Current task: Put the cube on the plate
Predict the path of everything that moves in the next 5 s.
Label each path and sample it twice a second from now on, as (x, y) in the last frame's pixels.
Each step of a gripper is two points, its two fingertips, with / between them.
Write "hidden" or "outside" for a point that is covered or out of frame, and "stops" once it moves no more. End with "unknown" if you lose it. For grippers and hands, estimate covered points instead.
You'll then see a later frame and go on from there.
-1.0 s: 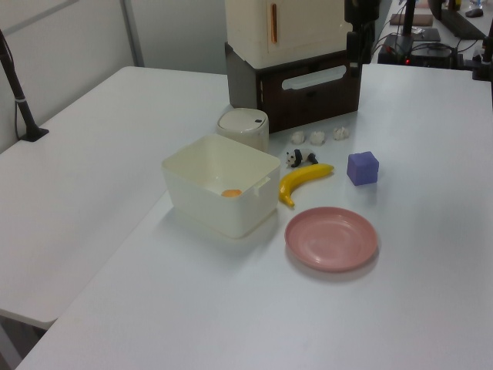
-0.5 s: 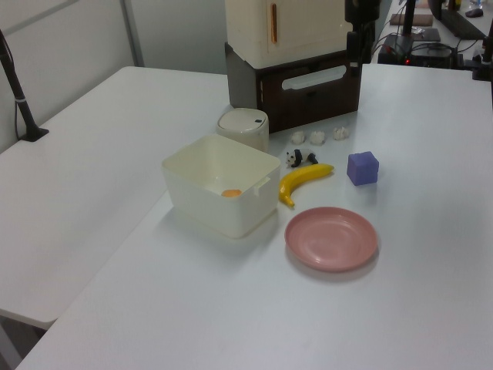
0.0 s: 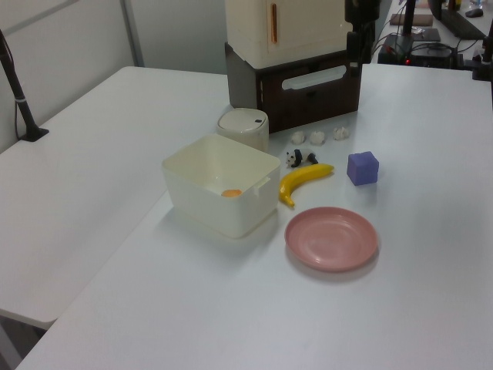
gripper: (366, 64)/(356, 77) (366, 65)/(356, 77) (367, 64)/(357, 76) (367, 65)/(357, 77) (366, 79)/(357, 92) (358, 100)/(358, 115) (354, 134)/(362, 153) (357, 143)/(369, 161) (356, 149)/(368, 166) (355, 165)/(366, 182) (358, 155)/(366, 168)

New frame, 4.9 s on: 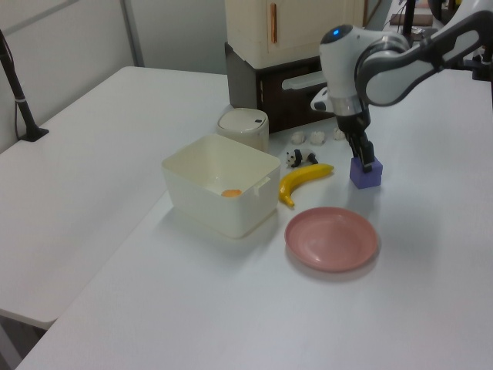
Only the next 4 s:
purple cube: (366, 172) (366, 172) (366, 172) (364, 170) (358, 166) (352, 178) (327, 212) (312, 237) (318, 243)
gripper: (359, 158)/(368, 171) (351, 158)/(359, 173) (355, 148)/(365, 168) (367, 165)/(376, 182) (362, 157)/(367, 169) (356, 178)/(357, 191) (351, 186)/(348, 206) (345, 176)/(338, 200) (355, 106)/(346, 124)

